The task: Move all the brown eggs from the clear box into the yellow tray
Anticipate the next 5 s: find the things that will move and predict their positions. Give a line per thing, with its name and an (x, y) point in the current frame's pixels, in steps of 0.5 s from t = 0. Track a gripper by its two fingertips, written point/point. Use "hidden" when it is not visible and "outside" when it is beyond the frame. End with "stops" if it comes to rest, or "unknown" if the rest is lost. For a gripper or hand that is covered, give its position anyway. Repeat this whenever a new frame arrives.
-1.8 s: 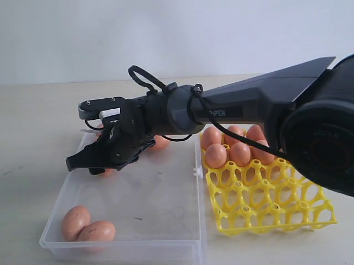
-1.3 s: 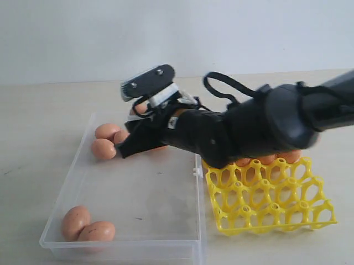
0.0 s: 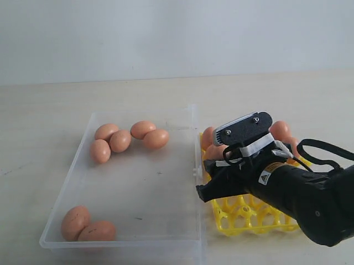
brown egg: (218, 157) (221, 176) stops
brown egg: (75, 223) (75, 223) (75, 223) (75, 220) (89, 197) (100, 174) (92, 173) (91, 173) (91, 173) (90, 171) (118, 149)
brown egg: (97, 233) (97, 233) (97, 233) (95, 232) (89, 223) (83, 211) (80, 205) stops
robot's right gripper: (205, 166)/(233, 152) (151, 130)/(154, 128) (59, 223)/(96, 207) (64, 227)/(93, 214) (80, 198)/(92, 191) (130, 162)/(132, 160) (91, 163)/(112, 142) (98, 194)/(106, 167) (99, 186)/(99, 159) (97, 188)/(98, 157) (104, 158)/(110, 129)

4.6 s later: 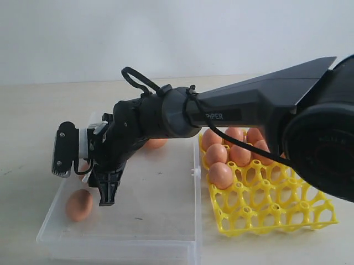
brown egg: (90, 171) (125, 144) (231, 135) (245, 153) (248, 174) stops
brown egg: (79, 205) (79, 205) (79, 205) (79, 205) (79, 205) (79, 205) (81, 203) (83, 201) hidden (258, 139) (270, 146)
robot's right gripper: (95, 185)/(97, 158) (123, 149)/(135, 121) (221, 146)/(248, 135) (232, 162)/(259, 152) (232, 137)/(240, 133) (110, 165)/(127, 144) (72, 187)/(108, 179) (64, 205)/(100, 197) (80, 182)/(107, 173) (203, 150)/(228, 137) (259, 151)/(286, 148)

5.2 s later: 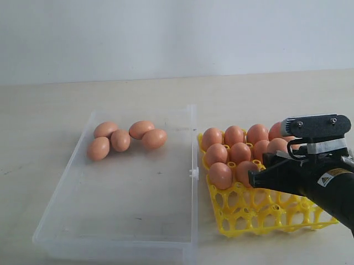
brown egg: (221, 176) (221, 176) (221, 176) (221, 176) (221, 176) (221, 176) (221, 176) (221, 176) (221, 176) (217, 173) (210, 169)
brown egg: (248, 174) (248, 174) (248, 174) (248, 174) (248, 174) (248, 174) (248, 174) (248, 174) (248, 174) (244, 172) (237, 168)
brown egg: (278, 151) (275, 171) (275, 171) (275, 171) (275, 171) (275, 171) (275, 171) (275, 171) (275, 171) (270, 168) (263, 165)
brown egg: (154, 139) (154, 139) (154, 139) (153, 139) (153, 140) (161, 129) (191, 120) (239, 139) (286, 159) (302, 157) (297, 142)
yellow egg tray: (264, 184) (264, 184) (264, 184) (264, 184) (264, 184) (264, 184) (264, 184) (264, 184) (264, 184) (261, 182) (254, 178)
robot's right gripper: (264, 158)/(291, 155) (259, 147)/(285, 139) (134, 131)/(160, 123) (143, 130)/(172, 132) (141, 136)/(168, 142) (143, 129)/(170, 129) (199, 126)/(227, 113) (293, 157)/(325, 137) (293, 160)/(325, 141) (273, 158)/(305, 168) (281, 127)/(311, 141)

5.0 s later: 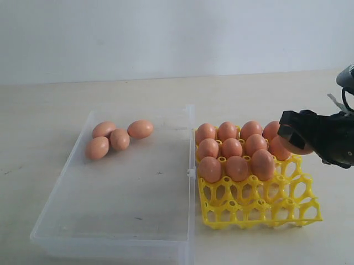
brown egg: (297, 142) (303, 150) (298, 152) (295, 156) (293, 161) (291, 166) (290, 167) hidden hidden hidden (290, 167)
brown egg: (119, 140) (119, 140) (119, 140) (119, 140) (119, 140) (119, 140) (119, 140) (119, 140) (119, 140) (121, 125) (175, 113)
robot's right gripper: (281, 127)/(311, 141) (293, 133)/(321, 149) (284, 139)/(311, 154) (276, 139)/(302, 154) (283, 105)/(312, 122) (228, 79)/(255, 79) (125, 133)/(149, 125) (99, 133)/(125, 122) (105, 139)/(130, 129) (112, 142)/(132, 134) (154, 110)/(178, 97)

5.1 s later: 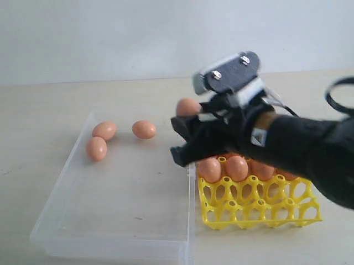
brown egg: (189, 110) (207, 150) (215, 177) (215, 190) stops
brown egg: (96, 149) (96, 149) (96, 149) (96, 149) (96, 149) (97, 147) (98, 140) (131, 126) (204, 135) (242, 172) (241, 179)
brown egg: (144, 129) (144, 129) (144, 129) (144, 129) (144, 129) (144, 129) (143, 130) (141, 132) (137, 138) (131, 147) (118, 162)
robot's right gripper: (176, 125)/(200, 112) (212, 173)/(235, 160) (195, 183)/(222, 170) (200, 120)/(200, 120) (105, 114)/(135, 108) (80, 143)/(108, 138) (86, 151)/(108, 147) (106, 105)/(129, 95) (210, 158)/(236, 144) (232, 186)/(257, 174) (221, 188)/(254, 175)

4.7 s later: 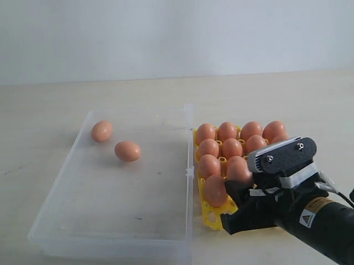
brown egg: (240, 175) (242, 181) (243, 187) stops
brown egg: (128, 151) (112, 168) (97, 184) (76, 207) (70, 209) (71, 205) (117, 182) (174, 153) hidden hidden hidden
robot's right gripper: (227, 187)/(252, 176) (225, 177)/(251, 164) (131, 130)/(143, 125) (62, 218)/(92, 191) (53, 209)/(79, 190) (51, 210)/(82, 191) (63, 197)/(89, 178) (169, 169)/(193, 149) (249, 179)/(277, 163) (267, 176)/(298, 162) (270, 180)/(300, 164)

